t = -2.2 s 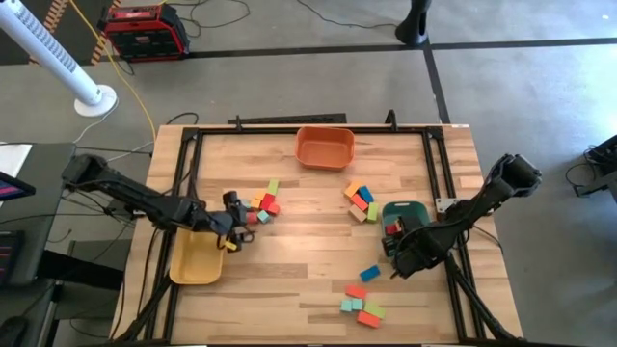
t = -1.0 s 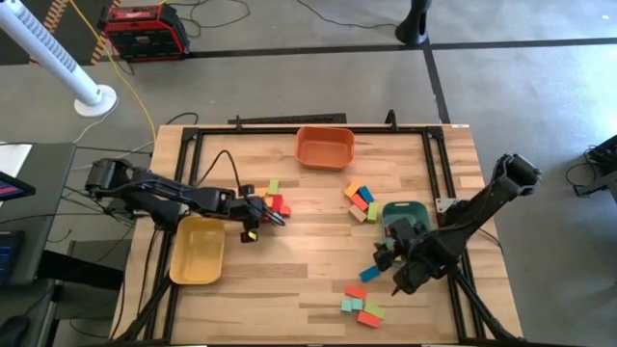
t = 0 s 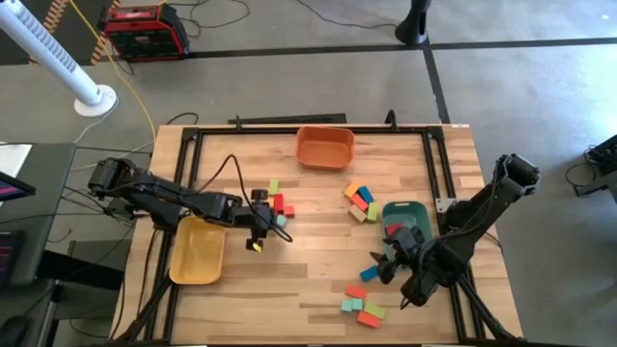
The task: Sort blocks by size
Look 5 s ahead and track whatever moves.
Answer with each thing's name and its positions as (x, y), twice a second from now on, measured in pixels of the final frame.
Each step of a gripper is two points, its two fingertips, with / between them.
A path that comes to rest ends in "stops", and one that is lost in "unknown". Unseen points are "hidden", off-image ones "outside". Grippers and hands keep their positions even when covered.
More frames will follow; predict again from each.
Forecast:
teal cube: (281, 221) (287, 220) (293, 220) stops
robot's left gripper: (276, 214)/(274, 226) (274, 214)/(272, 226) (274, 218)/(272, 228) (273, 227)/(270, 236) (276, 221)/(272, 236) (274, 223)/(270, 236) (265, 229)/(263, 235) (228, 228)/(227, 237) (195, 231)/(196, 239) (199, 231)/(201, 245) (248, 228)/(248, 246)
robot's right gripper: (369, 252)/(383, 239) (365, 260)/(377, 245) (363, 263)/(375, 248) (363, 264)/(374, 248) (362, 264)/(374, 249) (362, 264)/(373, 248) (361, 265)/(372, 248) (358, 268)/(369, 252) stops

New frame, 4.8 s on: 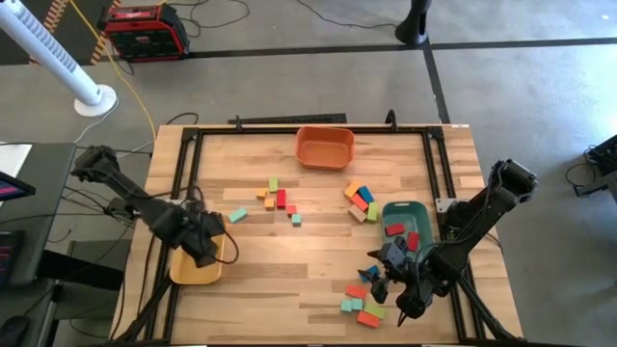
red-orange cube: (291, 210) (291, 210) (291, 210) hidden hidden hidden hidden hidden hidden hidden (211, 247)
robot's left gripper: (216, 226)/(219, 243) (282, 220)/(279, 237) (290, 202)/(287, 217) (291, 204)/(288, 218) (296, 205)/(295, 214) (284, 209)/(283, 216) (238, 222)/(238, 231) (204, 235)/(205, 243) (203, 237)/(206, 251) (238, 228)/(242, 247) (280, 216)/(285, 235)

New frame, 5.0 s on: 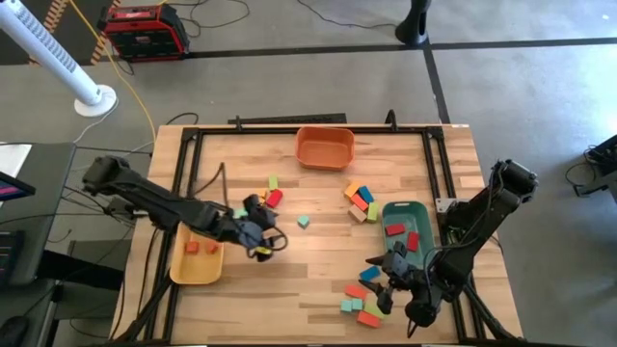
robot's left gripper: (280, 216)/(285, 235) (296, 213)/(303, 229) (302, 211)/(310, 225) (306, 216)/(309, 223) (282, 225)/(283, 233) (230, 233)/(231, 242) (199, 236)/(201, 245) (195, 238)/(198, 246) (197, 238)/(200, 248) (197, 232)/(201, 249) (230, 237)/(231, 257)
robot's right gripper: (358, 281)/(366, 260) (359, 283)/(366, 262) (359, 283)/(366, 263) (359, 283)/(366, 263) (359, 285)/(366, 264) (359, 285)/(366, 264) (359, 285)/(366, 264) (360, 293)/(363, 271) (366, 286)/(365, 263) (369, 281)/(368, 259) (371, 282)/(369, 262)

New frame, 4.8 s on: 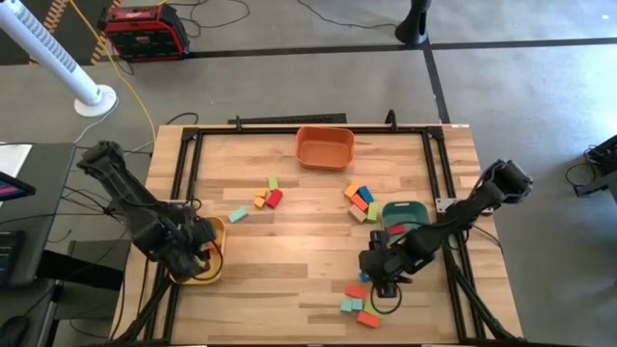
long blue block: (369, 274) hidden hidden hidden hidden hidden hidden hidden (406, 250) stops
robot's left gripper: (211, 231)/(215, 248) (241, 242)/(241, 264) (245, 246)/(244, 267) stops
robot's right gripper: (368, 280)/(367, 259) (373, 282)/(371, 261) (373, 280)/(371, 266) (370, 274)/(369, 264) (395, 256)/(399, 246) (410, 251)/(418, 243) (405, 248)/(415, 240) (401, 252)/(412, 241) (372, 288)/(377, 272) (367, 312)/(369, 297) (347, 303)/(350, 288)

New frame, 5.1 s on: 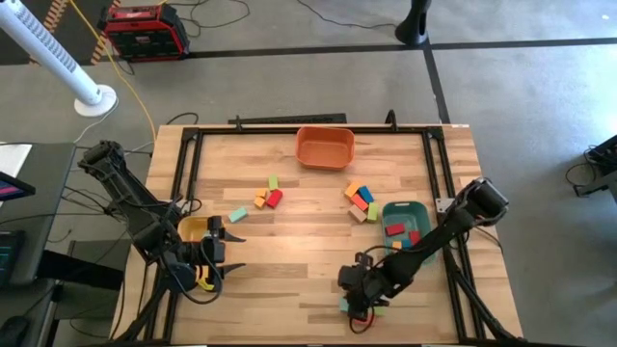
long blue block: (406, 250) (406, 250) (401, 257) (397, 260) hidden hidden hidden hidden (393, 262) stops
long red-orange block: hidden (356, 291) (356, 291) (355, 291) hidden hidden hidden hidden hidden (399, 242) hidden
dark green bin: (408, 234) (408, 234) (402, 240) stops
long red block: (394, 229) (394, 229) (389, 236) (388, 242) (389, 244) (389, 244) (389, 244) (389, 244) (389, 244) (389, 244) hidden
long red block: (415, 240) (415, 240) (408, 247) (405, 253) hidden hidden hidden hidden hidden hidden hidden
long orange block: (397, 251) (397, 251) (392, 258) (387, 260) hidden hidden hidden hidden (384, 261) stops
robot's right gripper: (345, 300)/(347, 285) (365, 295)/(369, 280) (364, 302)/(368, 284) (358, 301)/(362, 281) (350, 291)/(354, 274) (353, 288)/(355, 279) (356, 278)/(359, 267) (393, 265)/(398, 255) (404, 255)/(411, 248) (401, 244)/(410, 236) (400, 236)/(411, 226)

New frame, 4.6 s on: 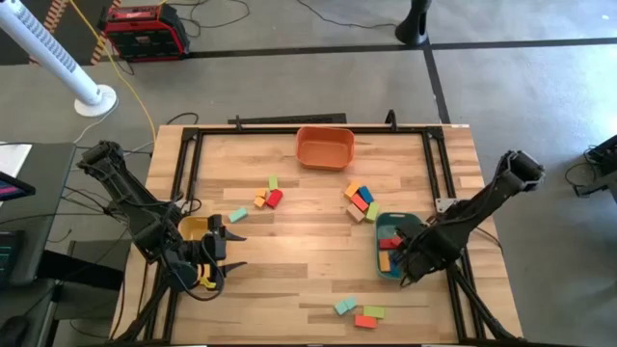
long blue block: (393, 261) (396, 257) (399, 253) (401, 249) (404, 244) (404, 243) (405, 244) hidden (404, 241) stops
long red-orange block: (399, 242) hidden hidden hidden (414, 222) (414, 222) hidden (414, 221) stops
dark green bin: (400, 246) (403, 241) (405, 237) (408, 232) (410, 227) stops
long red block: (389, 244) hidden hidden hidden (398, 225) (398, 225) hidden (399, 224) stops
long orange block: (384, 261) (386, 256) (389, 251) (392, 246) (394, 242) (394, 241) hidden hidden (394, 240) stops
robot's left gripper: (247, 241)/(248, 262) (247, 241)/(248, 261) (247, 241)/(247, 261) (247, 240)/(247, 261) (247, 240)/(247, 261) (248, 240)/(248, 261) (256, 244)/(257, 264) (255, 209)/(263, 225) (253, 197)/(262, 209) (254, 194)/(264, 205) (258, 196)/(263, 203)
robot's right gripper: (401, 244)/(411, 235) (400, 232)/(411, 223) (411, 218)/(421, 210) (412, 213)/(422, 205) (415, 206)/(424, 201) (412, 203)/(420, 198) (378, 227)/(384, 219) (371, 268)/(374, 258) (375, 280)/(377, 270) stops

